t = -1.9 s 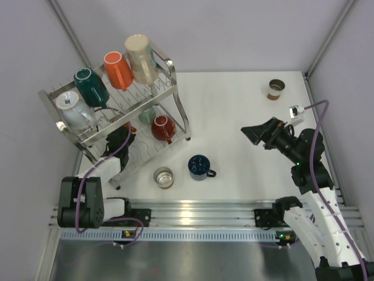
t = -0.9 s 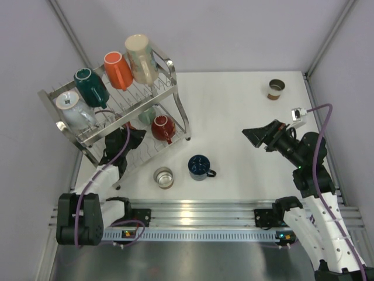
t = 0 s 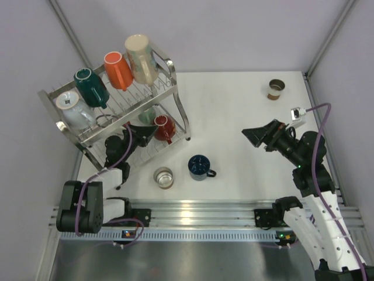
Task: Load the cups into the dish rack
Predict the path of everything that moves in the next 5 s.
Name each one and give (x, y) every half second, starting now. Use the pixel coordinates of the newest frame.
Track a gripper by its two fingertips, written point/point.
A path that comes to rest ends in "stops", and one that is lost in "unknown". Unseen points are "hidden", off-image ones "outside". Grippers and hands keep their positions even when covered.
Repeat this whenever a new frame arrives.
dark blue mug: (200, 167) (200, 167) (200, 167) (200, 167) (200, 167) (200, 167) (200, 167) (205, 166) (234, 130) (249, 111) (251, 111)
robot's left gripper: (158, 126)/(158, 126) (190, 141)/(190, 141) (223, 161)/(224, 161) (205, 157)/(224, 164) (183, 147)/(203, 154) (156, 134)/(172, 143) (171, 140)/(187, 153) (189, 147)/(203, 162) (215, 146)/(226, 156) (226, 135)/(233, 142) (245, 131)/(249, 140)
robot's right gripper: (244, 130)/(256, 132) (245, 128)/(258, 130) (257, 124)/(276, 129) (244, 134)/(263, 135) (207, 162)/(223, 154) (200, 165)/(215, 156) (202, 162)/(207, 159) (211, 159)/(211, 159) (244, 131)/(244, 131) (259, 110)/(259, 110) (260, 111)/(260, 111)

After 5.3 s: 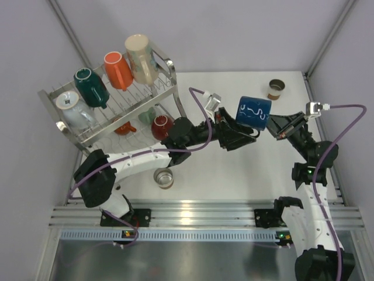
dark blue mug: (253, 114) (228, 122) (203, 130) (177, 135) (158, 137) (145, 139) (134, 139) hidden hidden hidden hidden
robot's left gripper: (254, 131)/(256, 138) (256, 134)/(257, 136) (227, 145)/(228, 146) (182, 148)/(184, 148) (162, 151)/(164, 150) (151, 152)/(153, 151) (142, 151)/(144, 150) (132, 150)/(134, 148) (124, 151)/(125, 149) (119, 148)/(121, 146) (118, 147)/(120, 145)
robot's right gripper: (260, 114)/(260, 114) (259, 119)/(259, 119) (255, 126)/(255, 131) (255, 125)/(257, 131) (254, 126)/(257, 133) (253, 128)/(257, 134) (253, 128)/(258, 134) (254, 128)/(261, 134) stops

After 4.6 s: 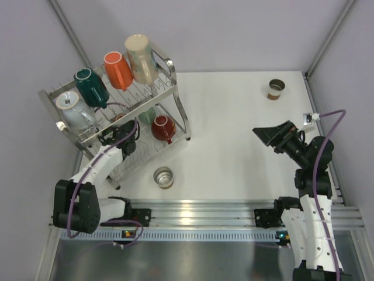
robot's left gripper: (119, 146)/(121, 144) (116, 147)/(118, 145) (115, 142)/(118, 138) (112, 143)/(118, 136) (118, 141)/(123, 136) (121, 144)/(126, 138) (127, 146)/(132, 141) (140, 143)/(144, 137) (166, 142)/(168, 138) (213, 156)/(216, 154) (230, 173)/(233, 175)
robot's right gripper: (254, 129)/(262, 134) (254, 129)/(262, 134) (254, 129)/(263, 134) (254, 130)/(263, 135) (254, 129)/(264, 135) (255, 129)/(264, 134) (255, 130)/(264, 135) (255, 130)/(265, 135) (255, 130)/(266, 135) (267, 106)/(283, 114) (277, 82)/(293, 93)

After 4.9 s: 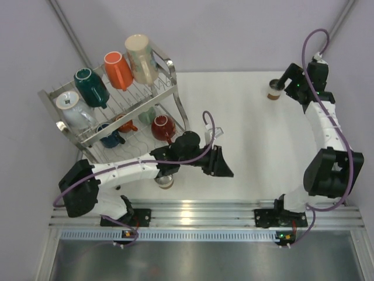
cream and brown steel cup: (276, 89) (276, 89) (276, 88) (276, 87) (276, 87) (271, 91) (258, 97) (234, 125) (227, 132) (221, 137) (215, 140)
robot's left gripper: (230, 173)/(233, 175) (209, 153)/(214, 156) (184, 145)/(190, 147) (181, 144)/(188, 146) (179, 143)/(186, 144) (178, 142)/(185, 144) (182, 136)/(192, 139) (197, 132)/(209, 140) (207, 133)/(219, 144) (213, 132)/(222, 143) (206, 136)/(216, 146)
robot's right gripper: (276, 84)/(293, 94) (276, 84)/(289, 93) (276, 94)/(281, 98) (280, 84)/(287, 88) (283, 82)/(290, 87) (275, 95)/(276, 95) (259, 98)/(259, 99) (229, 124)/(228, 125) (221, 132)/(220, 133) (217, 136)/(216, 136) (219, 138)/(212, 142)

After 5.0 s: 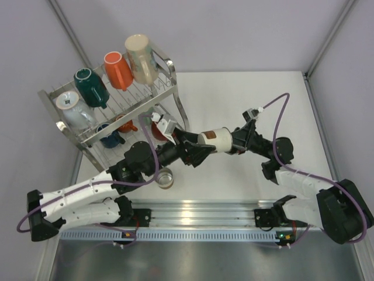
cream and brown steel cup: (215, 140) (190, 137) (164, 142) hidden (168, 143) hidden hidden hidden hidden hidden hidden
robot's left gripper: (204, 136)/(214, 146) (178, 138)/(193, 142) (154, 139)/(169, 138) (151, 142)/(166, 141) (157, 143)/(173, 142) (155, 143)/(171, 144) (144, 143)/(161, 145) (142, 140)/(158, 143) (140, 140)/(156, 142) (139, 140)/(154, 142) (139, 137)/(154, 139)
robot's right gripper: (220, 138)/(212, 142) (222, 131)/(224, 132) (223, 135)/(229, 135) (224, 138)/(231, 138) stops

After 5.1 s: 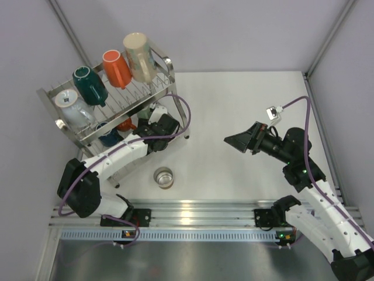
robot's left gripper: (139, 137)/(154, 138) (139, 137)/(154, 138) (139, 137)/(155, 138) (138, 136)/(155, 138) (139, 135)/(156, 137) (139, 135)/(153, 136) (137, 135)/(151, 136) (133, 139)/(147, 137) (128, 142)/(142, 138) (124, 146)/(137, 141) (120, 151)/(135, 145)

